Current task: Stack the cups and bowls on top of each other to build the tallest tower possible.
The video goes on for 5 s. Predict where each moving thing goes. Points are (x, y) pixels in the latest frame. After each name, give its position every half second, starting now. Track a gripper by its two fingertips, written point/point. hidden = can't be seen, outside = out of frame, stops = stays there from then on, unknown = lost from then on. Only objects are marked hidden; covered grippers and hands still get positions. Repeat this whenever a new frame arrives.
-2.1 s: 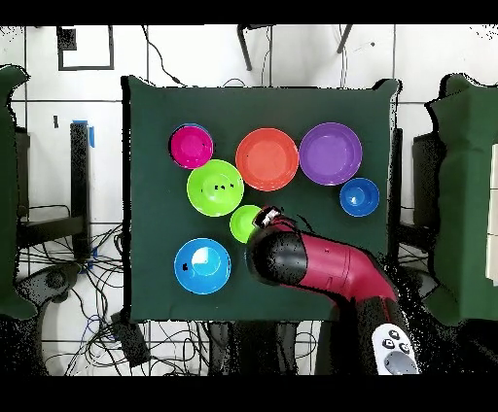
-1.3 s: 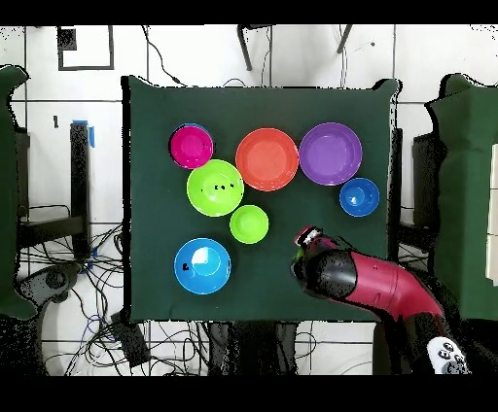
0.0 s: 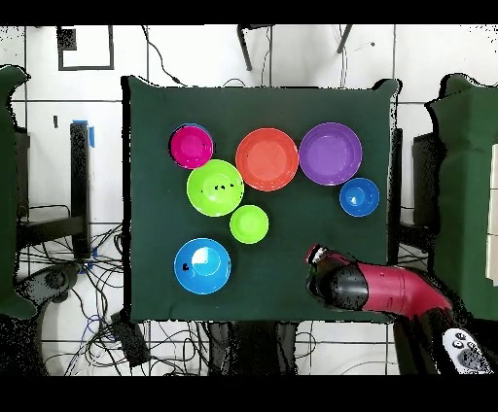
pink cup: hidden hidden (348, 276) (348, 276) (348, 276) (347, 276) (342, 277) (343, 280) (349, 283) (355, 279) (339, 292)
gripper: (321, 249)/(334, 257) (319, 257)/(332, 264) (318, 263)/(332, 269) (322, 265)/(335, 271) (326, 268)/(340, 274) (324, 274)/(338, 279) (321, 281)/(335, 285) (324, 285)/(336, 288) (336, 287)/(336, 287) (341, 280)/(341, 280) (326, 286)/(326, 286)

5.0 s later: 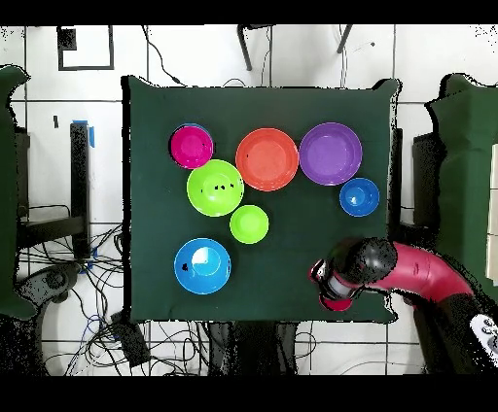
pink cup: (337, 293) (316, 261) (282, 224) (248, 196) (221, 175) (209, 163) (204, 159) (200, 157) (200, 156) (200, 157) (194, 159)
gripper: (322, 285)/(322, 285) (300, 251)/(300, 251) (265, 212)/(265, 212) (232, 186)/(232, 186) (207, 165)/(207, 165) (197, 152)/(197, 152) (194, 149)/(194, 149) (188, 146)/(188, 146) (190, 146)/(190, 146) (190, 147)/(190, 147) (177, 148)/(177, 148)

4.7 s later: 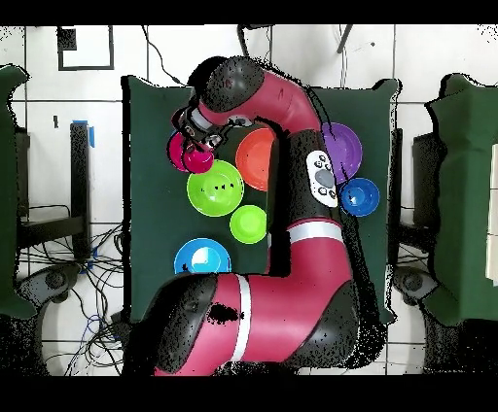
pink bowl: (190, 151) (190, 151) (192, 151) (197, 151) (202, 151) (202, 152) (200, 151) stops
gripper: (187, 147)/(187, 147) (175, 149)/(175, 149) (181, 149)/(181, 149) (191, 146)/(191, 146) (190, 147)/(190, 147) (189, 148)/(189, 148) (188, 147)/(188, 147) stops

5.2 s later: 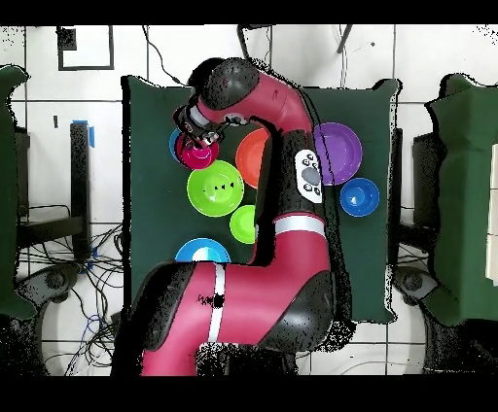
gripper: (186, 144)/(186, 144) (185, 143)/(185, 143) (183, 142)/(183, 142) (183, 142)/(183, 142) (182, 141)/(184, 143) (178, 136)/(188, 149) (178, 136)/(188, 149) (177, 126)/(188, 140) (181, 116)/(192, 130) (191, 136)/(202, 150) (207, 168)/(218, 182)

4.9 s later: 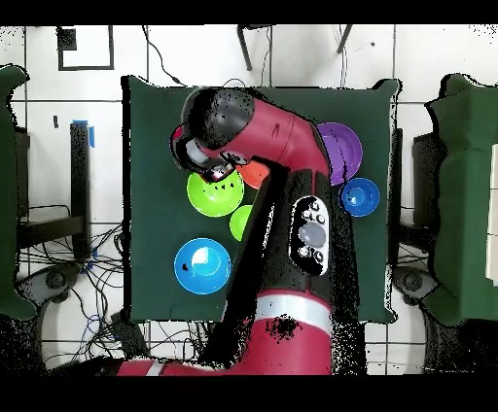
small dark blue bowl: (360, 197) (360, 197) (360, 197) (360, 197) hidden hidden hidden (366, 197) stops
gripper: (203, 165)/(214, 179) (234, 185)/(245, 199) (292, 201)/(302, 214) (342, 208)/(354, 218) (338, 191)/(352, 197) (312, 177)/(326, 182) (312, 187)/(326, 188) (329, 197)/(343, 198) (332, 197)/(347, 198) (327, 197)/(341, 197) (329, 198)/(343, 199)

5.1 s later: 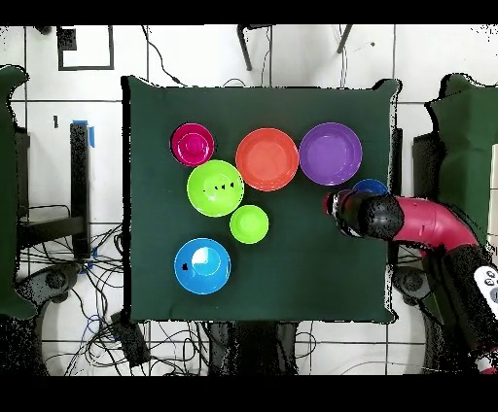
small dark blue bowl: (370, 198) (370, 198) (370, 198) (370, 198) (366, 198) (363, 194) (358, 191) (341, 195) (309, 197) (287, 178) (273, 148)
gripper: (331, 199)/(346, 200) (346, 206)/(360, 207) (347, 202)/(361, 203) (340, 199)/(354, 199) (341, 198)/(346, 198) (344, 194)/(344, 194) (341, 191)/(341, 191) (325, 195)/(325, 195) (291, 187)/(291, 187) (270, 162)/(270, 162) (260, 127)/(260, 127)

